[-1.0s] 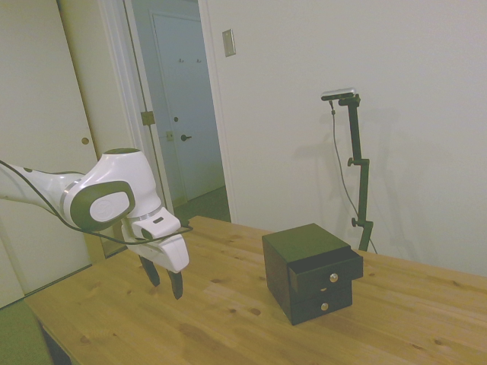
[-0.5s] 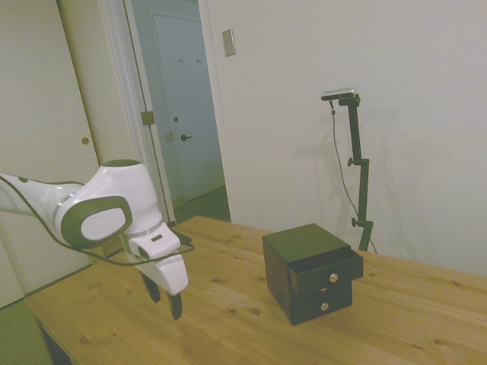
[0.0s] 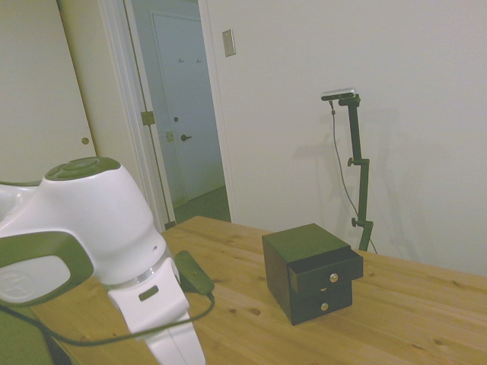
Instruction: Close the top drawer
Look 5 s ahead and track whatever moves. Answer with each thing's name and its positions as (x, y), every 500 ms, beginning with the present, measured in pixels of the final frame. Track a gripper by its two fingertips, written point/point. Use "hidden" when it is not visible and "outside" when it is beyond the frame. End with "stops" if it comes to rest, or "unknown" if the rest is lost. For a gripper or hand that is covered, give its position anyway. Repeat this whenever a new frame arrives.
black top drawer with metal knob: (316, 265) (316, 265) (316, 265) (316, 265) (316, 265) (316, 265) (316, 265) (316, 265) (314, 262) (310, 258) (309, 256)
gripper: outside/(188, 349) outside outside/(361, 363) (434, 357)/(379, 320) (422, 342)/(371, 309) (404, 318)/(370, 298) (381, 300)/(365, 291) (360, 281)/(360, 281) (352, 270)/(352, 270) (347, 264)/(347, 264) (347, 262)/(347, 262)

